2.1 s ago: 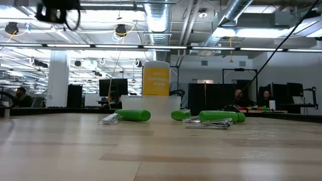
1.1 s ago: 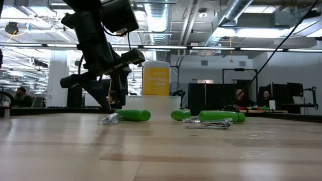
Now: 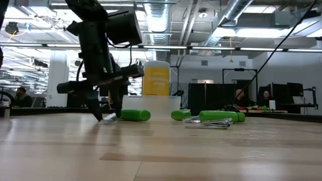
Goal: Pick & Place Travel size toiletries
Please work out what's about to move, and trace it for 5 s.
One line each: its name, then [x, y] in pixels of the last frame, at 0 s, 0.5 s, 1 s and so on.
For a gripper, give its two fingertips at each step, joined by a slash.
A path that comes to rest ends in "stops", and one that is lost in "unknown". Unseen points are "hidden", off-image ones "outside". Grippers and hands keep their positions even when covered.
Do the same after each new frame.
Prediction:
crinkled silver foil packet: [109, 119] [95, 117] [94, 74] hidden hidden hidden hidden hidden hidden hidden hidden
robot's left gripper: [93, 128]/[110, 125] [96, 124]/[100, 124] [102, 81]/[106, 79] outside outside outside outside outside outside stops
robot's right gripper: outside outside outside outside outside outside outside outside/[251, 16] [227, 80]/[239, 84] [219, 116]/[232, 116] [225, 129]/[233, 127]

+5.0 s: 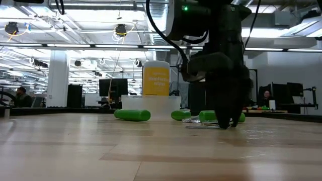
flat silver foil packet: [210, 125] [209, 123] [206, 92] hidden hidden hidden hidden hidden hidden hidden hidden
robot's right gripper: [225, 129]/[233, 127] [227, 128]/[229, 128] [206, 74]/[207, 76] outside outside outside outside outside outside outside outside

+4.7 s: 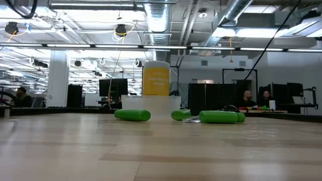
crinkled silver foil packet: [194, 120] [194, 120] [194, 120] [194, 120] [194, 120] [194, 120] [194, 120] [196, 119] [194, 119] [183, 100] hidden
robot's right gripper: outside outside outside [194, 21]/[200, 34] [208, 98]/[203, 97] [208, 108]/[195, 104] [210, 117]/[195, 113] [211, 121]/[196, 118] [209, 128]/[201, 126] [183, 101]/[182, 101] [152, 3]/[152, 5]

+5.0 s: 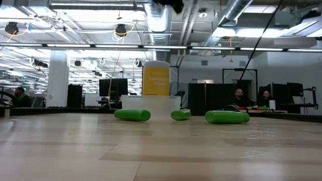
robot's right gripper: [152, 3]/[152, 5] outside outside outside outside outside outside outside outside outside outside

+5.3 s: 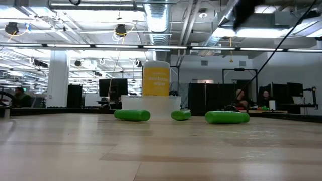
green travel-size bottle: [227, 117] [227, 117] [228, 117] [222, 106] [216, 94] hidden hidden hidden hidden hidden hidden
robot's right gripper: [238, 20]/[234, 29] [250, 96]/[236, 97] [258, 129]/[241, 125] [248, 124]/[243, 124] [235, 102]/[231, 102] [185, 26]/[184, 29] outside outside stops

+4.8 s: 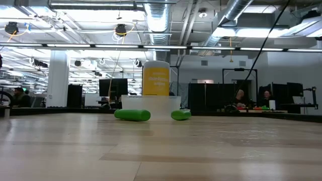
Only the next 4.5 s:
green travel-size bottle: hidden hidden hidden hidden hidden hidden [150, 61] [150, 80] [148, 82] [146, 83]
robot's left gripper: outside outside outside outside outside outside [158, 60]/[162, 56] [154, 80]/[159, 79] [150, 81]/[156, 78] [146, 89]/[153, 86]

